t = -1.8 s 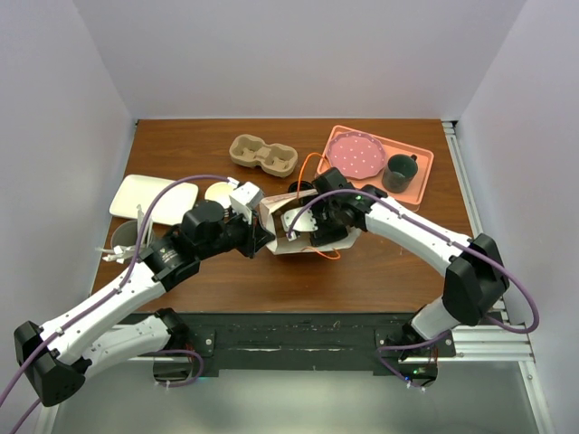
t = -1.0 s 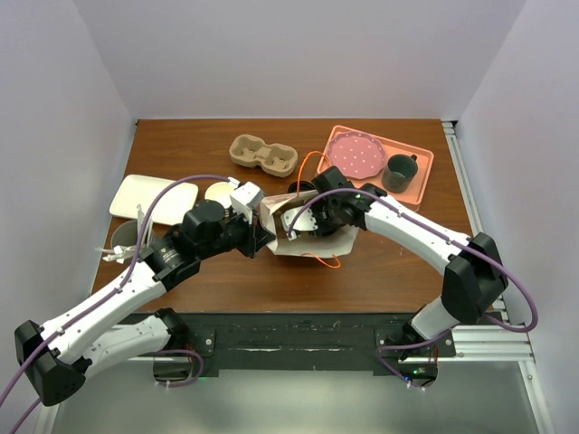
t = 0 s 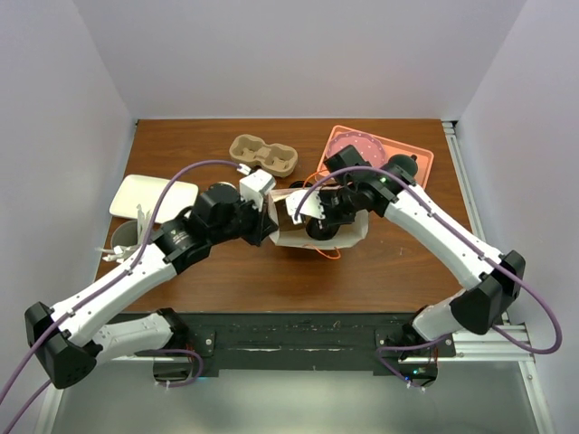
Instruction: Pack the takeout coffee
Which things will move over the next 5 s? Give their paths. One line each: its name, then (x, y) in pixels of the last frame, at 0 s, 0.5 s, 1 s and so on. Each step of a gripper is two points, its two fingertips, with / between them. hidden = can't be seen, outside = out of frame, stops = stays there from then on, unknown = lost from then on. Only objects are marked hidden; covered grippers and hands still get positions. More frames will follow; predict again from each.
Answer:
paper bag with orange handles: (317, 220) (316, 217) (313, 214) (306, 216) (300, 217) (298, 217) (298, 218) (290, 219) stops
brown coffee cup with black lid: (319, 223) (309, 215) (299, 170) (342, 176) (362, 201) (357, 239) (366, 248) (373, 248) stops
cardboard cup carrier: (305, 220) (305, 216) (304, 212) (297, 220) (291, 226) (289, 228) (289, 228) (286, 237) hidden hidden hidden
robot's left gripper: (276, 226)/(276, 226) (275, 213)/(275, 213) (272, 211)/(272, 211) (262, 224)/(262, 224) (256, 230)/(256, 230) (254, 233)/(254, 233) (254, 232)/(254, 232) (253, 228)/(256, 229) (248, 221)/(258, 224) (235, 219)/(253, 224) (230, 221)/(249, 224)
robot's right gripper: (328, 221)/(326, 213) (325, 221)/(326, 212) (315, 165)/(320, 157) (360, 126)/(369, 129) (374, 211)/(380, 215) (365, 244)/(369, 248) (371, 251)/(377, 261) (389, 220)/(411, 237) (368, 231)/(401, 237) (360, 240)/(392, 242) (361, 242)/(389, 242)

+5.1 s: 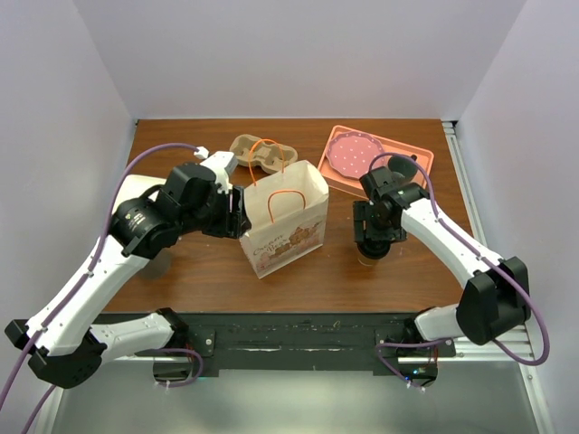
paper bag with orange handles: (286, 220) (286, 220) (287, 217) (304, 223) (301, 222) (301, 222) (299, 223) (299, 231) (295, 238) (295, 243) (305, 245)
brown coffee cup with black lid: (372, 248) (372, 248) (373, 248) (377, 219) (380, 160) (359, 148) (325, 181) (306, 217) (293, 240) (288, 248) hidden
cardboard cup carrier: hidden hidden hidden (297, 229) hidden hidden hidden (294, 240) (293, 242) (291, 246) hidden
robot's left gripper: (230, 221)/(249, 224) (230, 219)/(249, 221) (251, 215)/(251, 215) (259, 211)/(259, 211) (254, 205)/(263, 210) (247, 201)/(259, 204) (258, 188)/(258, 188) (260, 203)/(260, 203) (255, 209)/(265, 215) (255, 215)/(263, 219) (269, 229)/(269, 229)
robot's right gripper: (361, 242)/(388, 242) (363, 243)/(387, 242) (364, 243)/(388, 242) (367, 216)/(393, 215) (376, 155)/(405, 155) (364, 147)/(392, 142) (319, 189)/(339, 171) (304, 225)/(324, 202) (309, 244)/(325, 218) (312, 257)/(325, 231) (313, 253)/(325, 227)

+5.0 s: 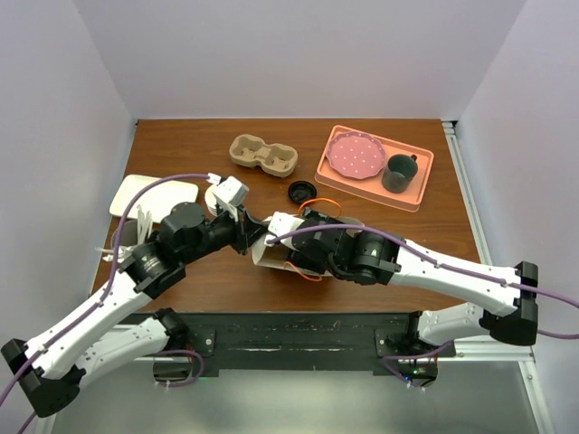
paper bag with orange handles: (306, 245) (306, 247) (309, 249) (306, 249) (301, 222) (299, 234) stops
robot's left gripper: (270, 226)/(270, 226) (268, 223)/(273, 227) (272, 235)/(272, 235) (266, 232)/(266, 232) (261, 219)/(261, 219) (261, 234)/(262, 234) (263, 239)/(263, 239) stops
robot's right gripper: (311, 250)/(322, 224) (319, 259)/(328, 234) (318, 258)/(328, 233) (328, 255)/(337, 231) (316, 225)/(326, 202) (320, 239)/(327, 215) (322, 238)/(325, 214) (318, 233)/(321, 209) (316, 234)/(319, 209) (313, 235)/(316, 211) (310, 231)/(314, 207)

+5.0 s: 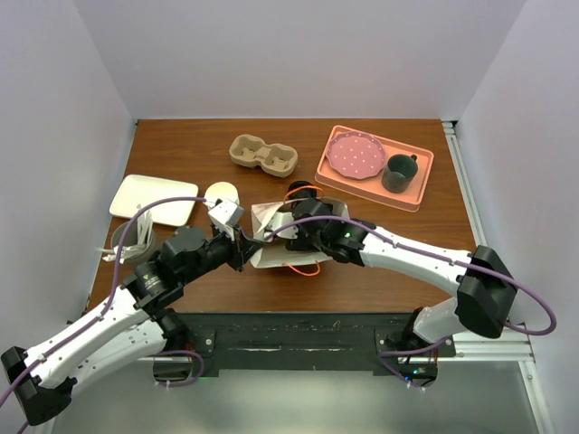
robot's right gripper: (311, 232)/(315, 208) (310, 227)/(315, 203) (308, 242)/(312, 216) (299, 237)/(303, 213) (303, 239)/(306, 215) (310, 235)/(312, 210) (314, 230)/(316, 206) (313, 230)/(314, 206) (310, 231)/(311, 207) (307, 231)/(309, 208) (304, 230)/(306, 206)

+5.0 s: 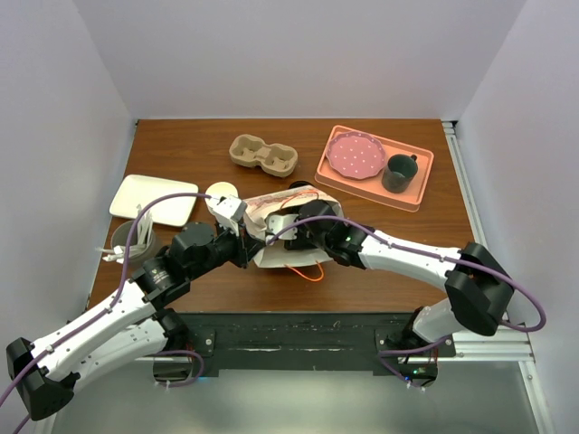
paper bag with orange handles: (293, 227) (294, 227) (296, 227) (299, 228) (302, 229) (304, 229) (303, 227) (303, 226) (302, 226) (302, 227) (305, 233)
cardboard cup carrier: hidden hidden hidden hidden (299, 231) (299, 232) (299, 234) (299, 235) (300, 237) (300, 238) (301, 242)
robot's left gripper: (265, 242)/(265, 242) (267, 243)/(267, 243) (269, 240)/(269, 240) (271, 235)/(271, 235) (271, 236)/(271, 236) (271, 236)/(271, 236) (271, 235)/(271, 235) (272, 234)/(272, 234) (272, 233)/(272, 233) (271, 231)/(273, 232) (270, 226)/(274, 228)
robot's right gripper: (304, 229)/(306, 206) (306, 230)/(309, 203) (308, 231)/(311, 202) (313, 233)/(315, 204) (315, 238)/(315, 208) (317, 240)/(317, 209) (317, 238)/(317, 207) (317, 237)/(317, 205) (317, 230)/(318, 198) (316, 225)/(318, 194) (312, 215)/(315, 190)

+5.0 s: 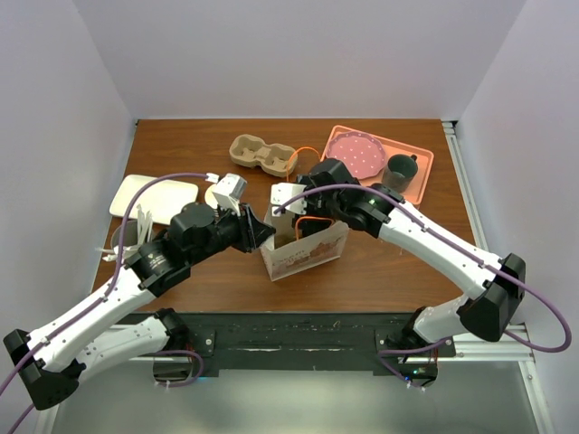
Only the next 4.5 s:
robot's left gripper: (270, 227)/(274, 228) (265, 223)/(274, 226) (254, 207)/(271, 214) (231, 198)/(263, 207) (209, 194)/(243, 198) (179, 189)/(215, 185) (146, 198)/(180, 188) (115, 216)/(145, 203) (130, 211)/(151, 204) (136, 208)/(150, 203)
robot's right gripper: (313, 215)/(315, 190) (311, 211)/(313, 186) (307, 202)/(311, 177) (309, 190)/(317, 165) (316, 153)/(335, 131) (340, 149)/(363, 144) (374, 197)/(408, 192) (382, 200)/(416, 196) (359, 203)/(394, 196) (361, 206)/(396, 198)

